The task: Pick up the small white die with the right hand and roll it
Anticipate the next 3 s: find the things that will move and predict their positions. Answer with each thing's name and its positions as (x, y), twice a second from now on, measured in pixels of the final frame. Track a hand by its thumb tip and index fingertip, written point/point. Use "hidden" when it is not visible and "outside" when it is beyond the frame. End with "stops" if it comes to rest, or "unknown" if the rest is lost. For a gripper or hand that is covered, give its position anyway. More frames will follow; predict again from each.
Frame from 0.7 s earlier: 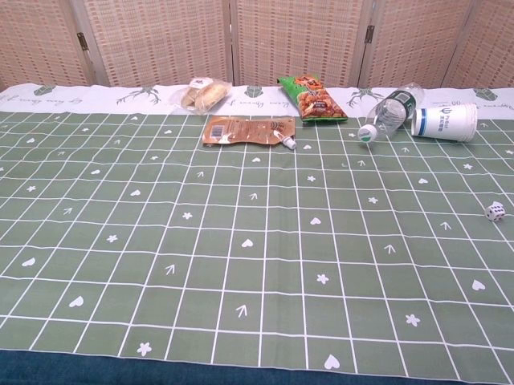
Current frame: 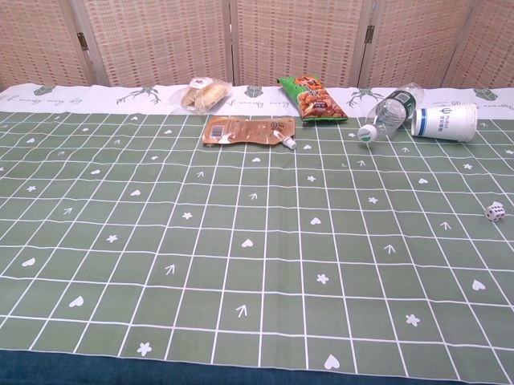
small white die: (495, 212) (495, 212) (494, 211) (481, 196) (421, 145) (352, 175) (346, 174)
right robot hand: outside (512, 215)/(500, 184) (504, 218)/(492, 196) (484, 201)/(476, 188) (451, 129)/(449, 104) (478, 72)/(506, 0) outside

